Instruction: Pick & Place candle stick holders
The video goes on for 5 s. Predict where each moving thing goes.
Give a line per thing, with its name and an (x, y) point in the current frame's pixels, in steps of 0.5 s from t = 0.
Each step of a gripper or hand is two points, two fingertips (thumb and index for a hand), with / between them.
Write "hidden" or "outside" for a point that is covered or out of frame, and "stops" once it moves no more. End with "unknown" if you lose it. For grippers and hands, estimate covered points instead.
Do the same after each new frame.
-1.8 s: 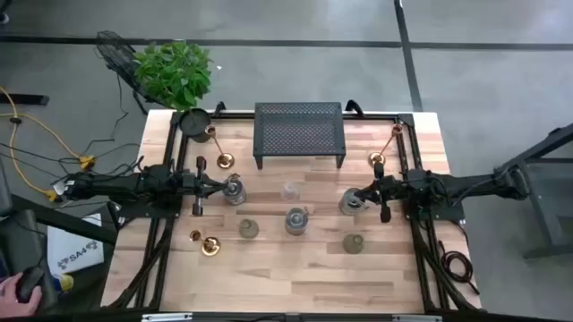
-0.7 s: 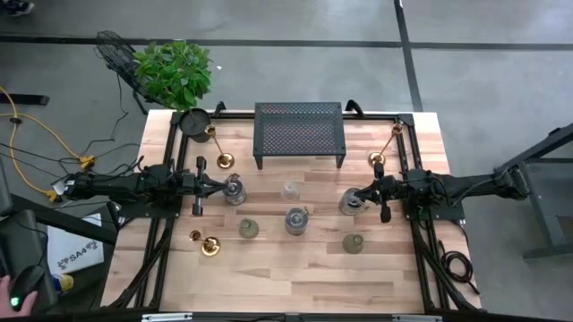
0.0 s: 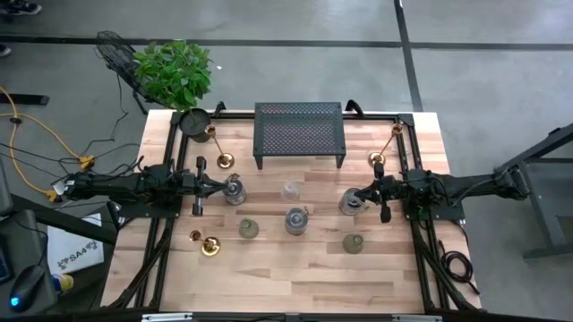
human hand: outside (31, 314)/(28, 301) (63, 301)/(90, 309) outside outside outside outside outside outside outside outside
robot's right gripper: (354, 194)/(354, 194) (354, 189)/(354, 189) (354, 189)/(354, 189) (358, 211)/(358, 211) (354, 205)/(354, 205) (359, 205)/(359, 205) (363, 205)/(363, 205) (370, 207)/(370, 207) (382, 199)/(382, 199) (384, 195)/(384, 195) (384, 197)/(389, 195)

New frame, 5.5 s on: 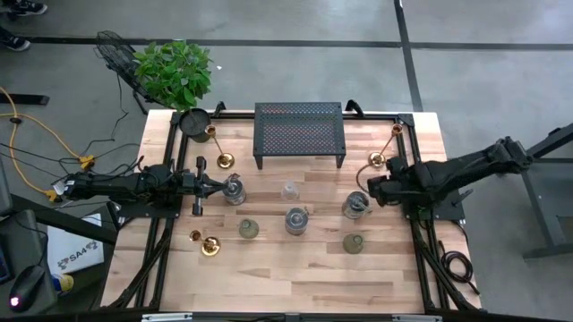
robot's right gripper: (382, 180)/(392, 178) (380, 160)/(390, 158) (381, 144)/(391, 143) (382, 143)/(393, 142) (379, 145)/(389, 143) (382, 144)/(385, 143) (384, 143)/(384, 143) (382, 145)/(382, 145) (383, 143)/(383, 143) (381, 138)/(381, 138) (383, 118)/(383, 118)

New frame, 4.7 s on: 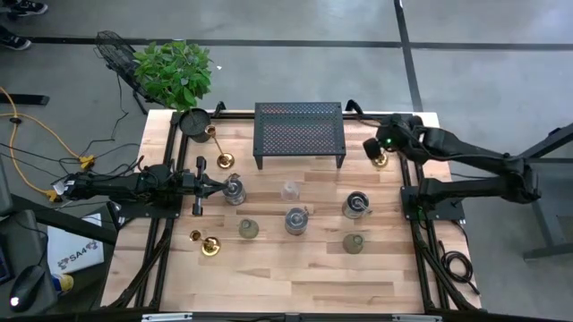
tall brass candlestick holder: (388, 147) (388, 147) (388, 147) (388, 147) (388, 147) (388, 147) (388, 147) (388, 147) (388, 147) (388, 148) (384, 132)
robot's right gripper: (381, 130)/(381, 130) (388, 107)/(388, 107) (369, 91)/(369, 91) (391, 96)/(392, 95) (396, 133)/(409, 130) (385, 152)/(398, 151) (383, 139)/(397, 138) (386, 137)/(394, 136) (389, 137)/(391, 137) (389, 138)/(389, 138) (389, 128)/(389, 128)

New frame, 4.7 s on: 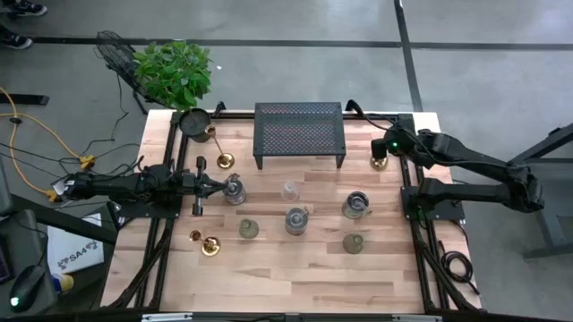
tall brass candlestick holder: (388, 148) (381, 121) (370, 96) (346, 83) (335, 83) (334, 85) stops
robot's right gripper: (388, 138)/(389, 138) (392, 115)/(392, 115) (373, 85)/(374, 85) (347, 72)/(347, 72) (338, 73)/(338, 73) (338, 74)/(338, 73) (334, 77)/(334, 77) (334, 78)/(335, 78) (333, 78)/(335, 77) (332, 79)/(336, 75) (334, 80)/(340, 74)

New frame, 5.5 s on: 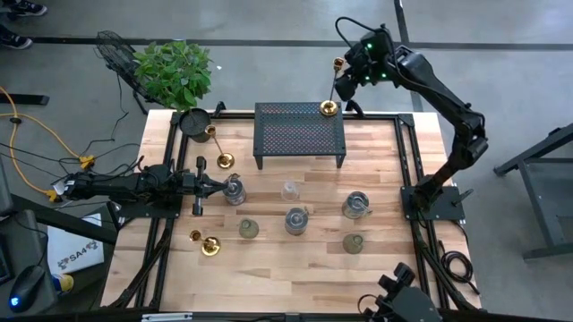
robot's right gripper: (337, 81)/(344, 74) (351, 115)/(358, 108) (366, 148)/(373, 140) (368, 184)/(375, 177) (365, 199)/(373, 192) (367, 202)/(376, 196) (367, 202)/(376, 197) (366, 201)/(373, 198) (365, 200)/(369, 198) stops

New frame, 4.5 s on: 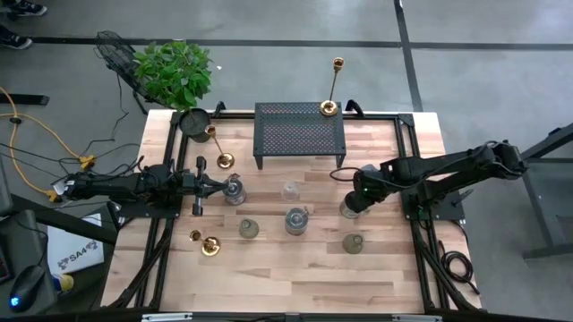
glass jar with metal lid: (353, 205) (354, 206) (356, 207) (358, 206) (357, 201) (350, 178) (341, 151) (333, 134) (332, 129) (332, 127) (332, 124)
robot's right gripper: (366, 199)/(367, 199) (366, 199)/(366, 199) (368, 197)/(368, 197) (367, 197)/(367, 197) (367, 192)/(367, 192) (365, 173)/(365, 173) (350, 139)/(350, 139) (341, 122)/(341, 122) (338, 118)/(338, 118) (341, 115)/(341, 115) (339, 114)/(340, 114)

